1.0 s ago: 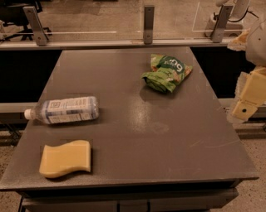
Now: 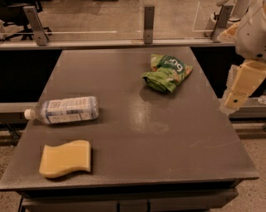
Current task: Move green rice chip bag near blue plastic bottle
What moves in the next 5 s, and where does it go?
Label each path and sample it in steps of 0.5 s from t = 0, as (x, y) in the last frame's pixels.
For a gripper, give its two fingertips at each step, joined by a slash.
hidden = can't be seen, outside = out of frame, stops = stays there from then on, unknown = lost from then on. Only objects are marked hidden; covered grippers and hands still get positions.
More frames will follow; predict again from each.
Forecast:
green rice chip bag: (167, 73) (167, 73) (167, 73) (167, 73) (167, 73) (167, 73) (167, 73) (166, 73) (165, 73) (157, 63) (149, 54)
robot gripper with yellow fingers: (225, 112)/(218, 38) (215, 96)/(202, 29) (213, 91)/(197, 26) (213, 91)/(194, 28) (210, 89)/(186, 33) (204, 88)/(176, 39) (190, 92)/(161, 49) (178, 92)/(154, 60) (172, 91)/(153, 70) (163, 81)/(146, 60) (155, 70)/(140, 51)

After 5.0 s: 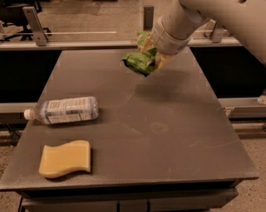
green rice chip bag: (149, 54) (133, 45) (120, 46) (114, 56) (113, 65) (113, 73) (114, 81) stops
robot gripper with yellow fingers: (155, 70)/(140, 51) (139, 62)/(125, 42) (126, 62)/(111, 42) (118, 70)/(104, 51) (116, 79)/(103, 60) (115, 87)/(103, 69) (115, 95)/(104, 77) (116, 97)/(103, 77) (118, 101)/(103, 79) (130, 107)/(94, 64) (140, 99)/(101, 48)

